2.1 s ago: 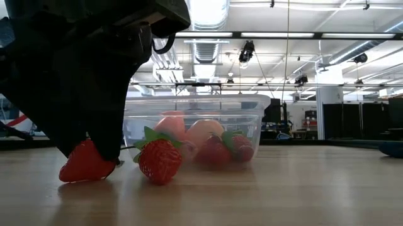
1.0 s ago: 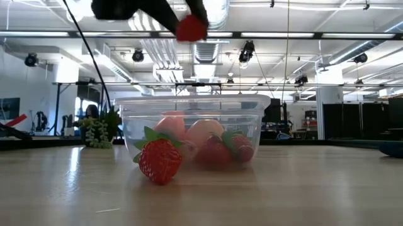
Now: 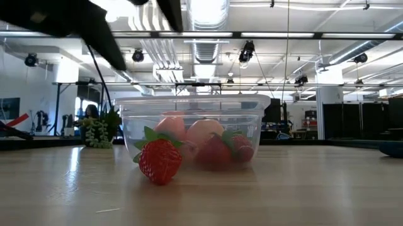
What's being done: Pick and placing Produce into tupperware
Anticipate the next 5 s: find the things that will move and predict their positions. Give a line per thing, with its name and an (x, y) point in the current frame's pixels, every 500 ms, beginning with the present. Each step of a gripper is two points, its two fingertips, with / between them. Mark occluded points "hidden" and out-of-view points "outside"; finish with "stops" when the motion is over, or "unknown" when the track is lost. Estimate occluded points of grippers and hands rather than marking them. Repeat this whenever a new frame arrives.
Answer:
red strawberry with green leaves: (159, 158) (159, 158) (159, 158) (165, 158) (179, 158) (188, 159) (188, 159) (193, 160) (192, 161) (186, 160) (185, 158)
robot's left gripper: (129, 67)/(180, 30) (121, 145)/(180, 119) (143, 160)/(197, 140) (142, 168)/(191, 153) (172, 159)/(205, 146) (177, 140)/(209, 124) (167, 144)/(216, 121) (173, 159)/(230, 133) (159, 179)/(213, 158) (164, 180)/(203, 166) (175, 176)/(206, 165)

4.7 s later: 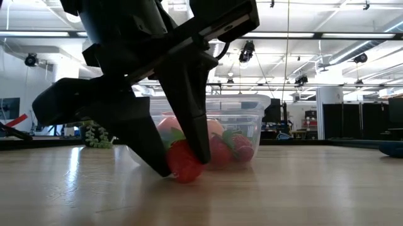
red strawberry with green leaves: (184, 158) (195, 145) (217, 95) (213, 73) (233, 130) (238, 134) stops
robot's left gripper: (174, 177)/(206, 164) (183, 169)/(212, 157) (232, 89)/(267, 63) (200, 79)/(217, 73) (194, 44)/(213, 22) outside outside outside outside (111, 9)/outside (98, 29)/(83, 8)
robot's right gripper: outside outside outside outside outside outside outside outside outside (295, 15)/(297, 33) (303, 38)/(305, 55)

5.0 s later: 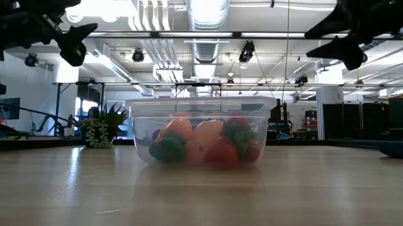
robot's left gripper: (98, 29)/(84, 8) (108, 53)/(104, 37) (109, 52)/(105, 35) (109, 53)/(105, 37) (109, 53)/(105, 37) (109, 56)/(105, 39) (101, 84)/(99, 69) (107, 89)/(108, 77) (107, 98)/(109, 87) stops
robot's right gripper: (302, 39)/(304, 56) (318, 25)/(316, 44) (299, 28)/(301, 43) (305, 19)/(301, 38) (309, 29)/(305, 49) (316, 42)/(311, 61) (318, 55)/(313, 73) (315, 61)/(312, 77) stops

